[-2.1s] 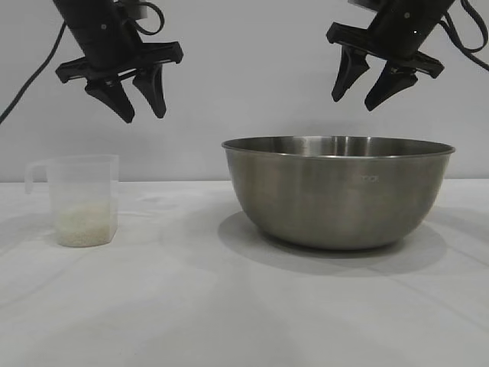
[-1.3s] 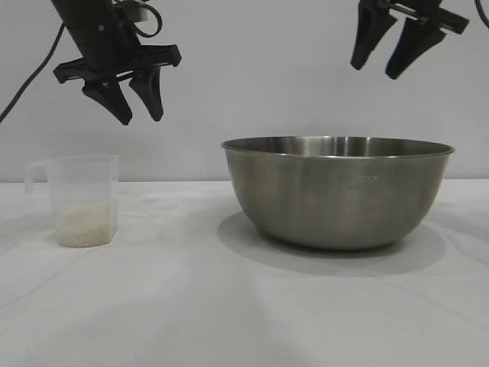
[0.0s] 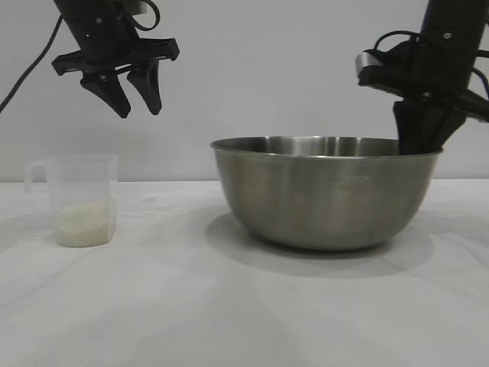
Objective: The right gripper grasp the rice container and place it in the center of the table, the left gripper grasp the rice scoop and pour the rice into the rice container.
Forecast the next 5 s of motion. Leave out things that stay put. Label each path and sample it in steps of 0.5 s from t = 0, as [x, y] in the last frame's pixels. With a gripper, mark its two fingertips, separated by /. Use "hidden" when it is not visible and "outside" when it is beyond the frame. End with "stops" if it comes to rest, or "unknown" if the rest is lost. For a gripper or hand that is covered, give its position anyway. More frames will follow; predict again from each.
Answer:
stainless steel bowl: [327, 192] [280, 203] stops
left gripper: [125, 117]/[156, 114] [125, 117]/[156, 114] [124, 113]/[155, 110] [123, 109]/[155, 106] [122, 103]/[154, 100] [119, 91]/[150, 88] [116, 76]/[147, 74] [112, 46]/[143, 44] [92, 17]/[108, 16] [43, 68]/[6, 63] [20, 148]/[2, 141]
right gripper: [408, 170]/[420, 171] [359, 180]/[373, 182] outside outside outside outside outside outside outside outside outside

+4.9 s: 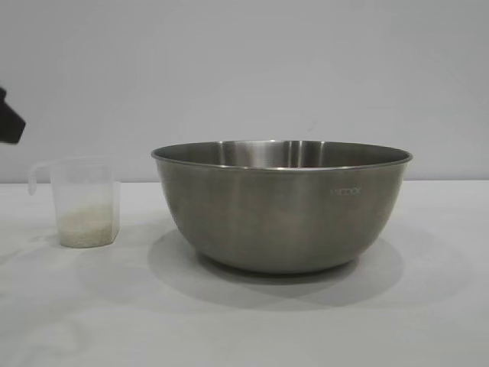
clear plastic measuring cup: [82, 200] [82, 200] [88, 200] [95, 200] [103, 199] [125, 179] [159, 132] [171, 96] [186, 84] [204, 84] [222, 84]
left gripper: [19, 139]/[0, 135] [25, 191]/[11, 172] [43, 190]/[30, 174] [61, 189]/[49, 176] [79, 182]/[68, 174] [113, 159]/[104, 154] [139, 121]/[137, 103] [150, 72]/[158, 56] [171, 49]/[183, 36] [201, 42]/[213, 30] [230, 35]/[243, 24]

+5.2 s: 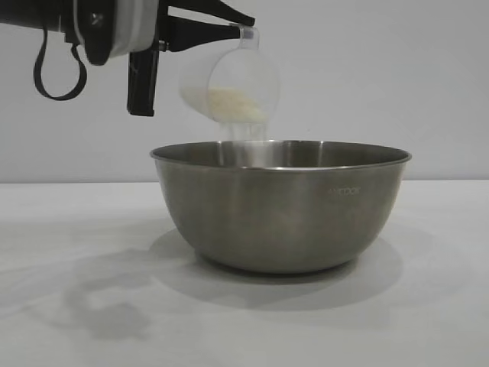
clear plastic measuring cup: [229, 84] [236, 87] [236, 86] [206, 67] [153, 108] [101, 156] [91, 186] [80, 204] stops
left gripper: [241, 32]/[254, 21] [245, 38]/[261, 26] [245, 40]/[261, 27] [210, 21]/[217, 9] [150, 72]/[149, 63] [95, 134]/[88, 127] [85, 166]/[78, 160] [63, 184]/[51, 185] [37, 161]/[20, 167] [21, 92]/[11, 80] outside

